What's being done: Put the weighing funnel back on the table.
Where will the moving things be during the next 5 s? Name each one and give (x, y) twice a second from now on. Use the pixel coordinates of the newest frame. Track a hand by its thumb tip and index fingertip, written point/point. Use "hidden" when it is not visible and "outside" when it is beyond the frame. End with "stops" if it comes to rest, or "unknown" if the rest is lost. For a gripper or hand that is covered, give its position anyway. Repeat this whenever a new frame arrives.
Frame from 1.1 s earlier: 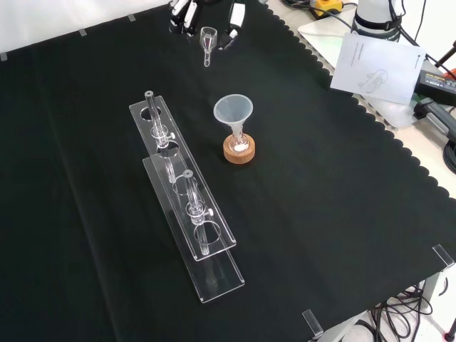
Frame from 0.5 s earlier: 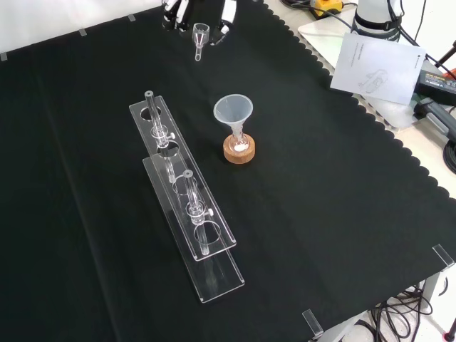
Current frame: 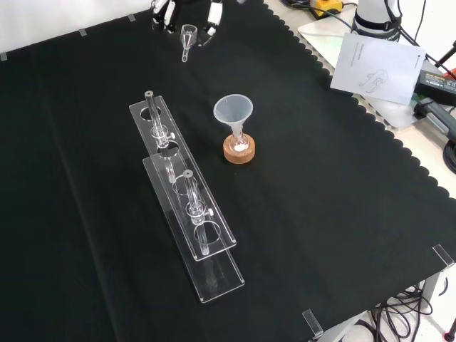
clear glass weighing funnel: (187, 41) (177, 48) (169, 55) (162, 73) (158, 85) (157, 95) (155, 104) (153, 111) (152, 115) (151, 118) (152, 121)
five-fingered robot hand: (199, 46)/(170, 36) (188, 52)/(159, 43) (180, 59)/(152, 50) (172, 76)/(145, 68) (169, 87)/(142, 81) (168, 97)/(140, 91) (167, 106)/(138, 99) (165, 112)/(136, 105) (165, 115)/(135, 109) (165, 118)/(134, 113) (174, 120)/(128, 120)

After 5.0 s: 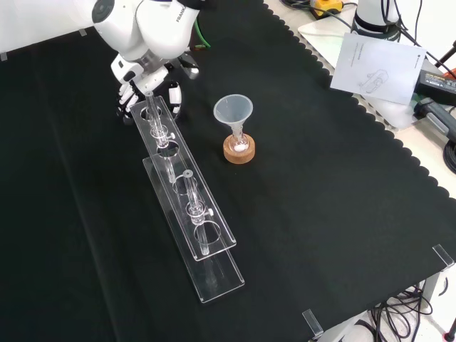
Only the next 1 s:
five-fingered robot hand: (174, 120)/(128, 120) (176, 112)/(124, 108) (180, 97)/(127, 90)

